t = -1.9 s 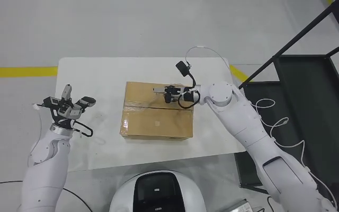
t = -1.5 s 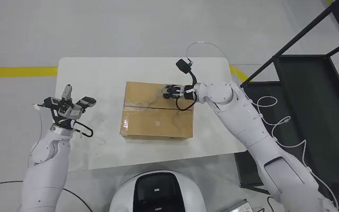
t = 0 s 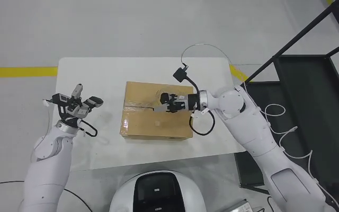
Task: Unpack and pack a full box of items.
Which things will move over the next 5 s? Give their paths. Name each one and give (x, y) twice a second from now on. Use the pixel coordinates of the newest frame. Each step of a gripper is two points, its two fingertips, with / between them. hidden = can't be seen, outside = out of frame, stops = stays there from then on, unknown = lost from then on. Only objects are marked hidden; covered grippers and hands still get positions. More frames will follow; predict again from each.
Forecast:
clear packing tape strip: (151, 101) (151, 101) (151, 101) (153, 102) (157, 105) (158, 108) (159, 108) (161, 108) stops
robot's left gripper: (101, 96)/(79, 85) (126, 96)/(116, 83) (146, 99)/(147, 87) (147, 94)/(152, 87) (155, 99)/(161, 97) (162, 103)/(164, 100) (148, 98)/(151, 93) (158, 100)/(165, 97) (162, 103)/(167, 99) (170, 106)/(179, 102) (173, 102)/(175, 96)
robot's right gripper: (154, 110)/(161, 100) (199, 113)/(191, 102) (218, 108)/(205, 103) (218, 109)/(207, 103) (218, 111)/(207, 105) (222, 110)/(210, 104) (219, 112)/(208, 106) (222, 111)/(211, 105) (221, 112)/(210, 106) (225, 112)/(213, 107) (218, 115)/(205, 109)

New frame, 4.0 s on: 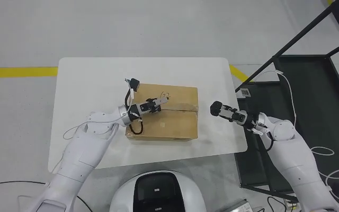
robot's left gripper: (162, 103)/(167, 99) (170, 106)/(179, 102) (173, 102)/(175, 96) (145, 93)/(137, 86) (125, 94)/(111, 87) (122, 95)/(107, 88) (121, 96)/(105, 88) (118, 95)/(102, 86) (119, 95)/(104, 87) stops
robot's right gripper: (221, 112)/(210, 106) (225, 112)/(213, 107) (218, 115)/(205, 109) (194, 114)/(186, 112) (166, 102)/(171, 106) (173, 97)/(179, 103) (191, 94)/(195, 102) (204, 91)/(203, 97) (194, 94)/(193, 96) (176, 96)/(180, 98) (172, 98)/(181, 99)

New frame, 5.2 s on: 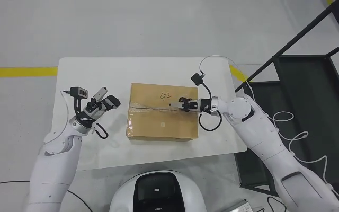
robot's left gripper: (119, 97)/(104, 89) (119, 98)/(105, 90) (119, 98)/(105, 90) (119, 99)/(105, 90) (118, 99)/(105, 90) (124, 97)/(113, 87) (124, 98)/(112, 88) stops
robot's right gripper: (170, 105)/(178, 103) (174, 112)/(178, 107) (174, 110)/(179, 103) (168, 102)/(177, 102) (188, 99)/(193, 101) (214, 101)/(205, 99) (187, 101)/(187, 98) (176, 94)/(182, 97) (179, 100)/(186, 102) (184, 105)/(189, 106) (196, 104)/(192, 104)

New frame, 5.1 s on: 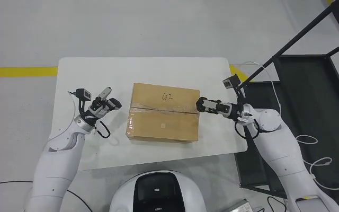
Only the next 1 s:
robot's right gripper: (205, 103)/(196, 103) (225, 94)/(209, 95) (225, 94)/(209, 95)

